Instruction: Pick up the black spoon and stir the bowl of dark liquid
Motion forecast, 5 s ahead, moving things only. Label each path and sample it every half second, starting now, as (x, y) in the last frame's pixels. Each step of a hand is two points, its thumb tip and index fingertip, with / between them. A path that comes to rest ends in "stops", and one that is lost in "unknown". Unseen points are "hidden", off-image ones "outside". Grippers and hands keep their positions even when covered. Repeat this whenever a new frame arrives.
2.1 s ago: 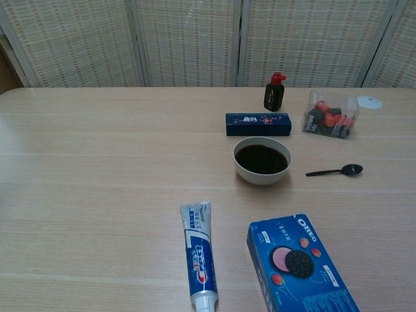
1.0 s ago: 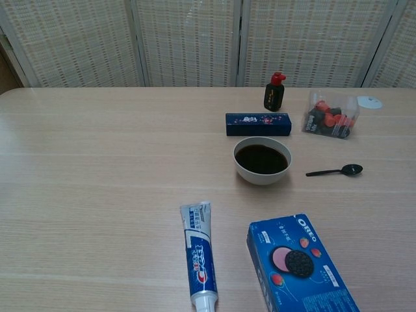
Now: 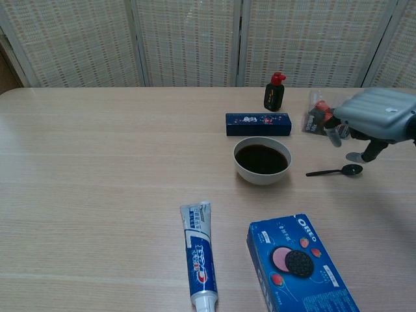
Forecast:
black spoon: (338, 171) (338, 171) (338, 171) (338, 171) (338, 171) (337, 168) (335, 158) (314, 130) (275, 125) (247, 137) (247, 147)
robot hand: (347, 156)/(338, 145) (330, 170)/(322, 160) (320, 176)/(315, 168) (319, 176)/(314, 170) (317, 177)/(313, 172) (317, 174)/(314, 171) (316, 162)/(313, 159) (297, 125)/(294, 122) (264, 110)/(261, 106) (239, 119)/(238, 115) (242, 131)/(240, 128)

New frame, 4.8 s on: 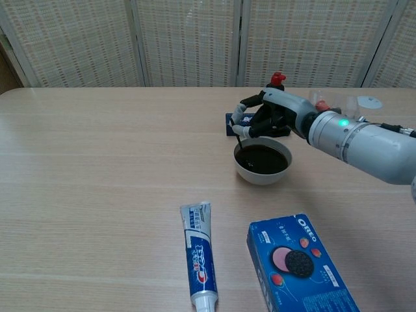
black spoon: (240, 144) (256, 150) (251, 146) (248, 154) (261, 148) (250, 150) (245, 155) (259, 146) (243, 149) (257, 153) (256, 158)
robot hand: (234, 128)/(233, 124) (254, 136)/(251, 133) (245, 132)/(243, 128) (241, 142)/(239, 137) (254, 135)/(252, 131) (242, 139)/(240, 135) (237, 145)/(235, 140) (251, 133)/(249, 129) (235, 138)/(233, 134) (252, 141)/(249, 137) (259, 149)/(256, 139)

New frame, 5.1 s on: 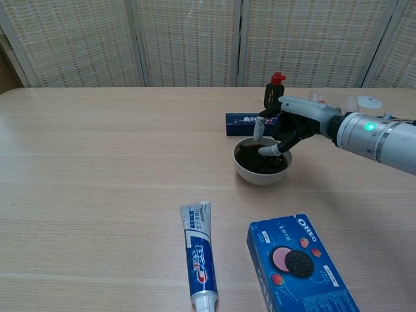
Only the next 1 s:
robot hand: (259, 151)/(257, 140) (294, 138)/(276, 88) outside

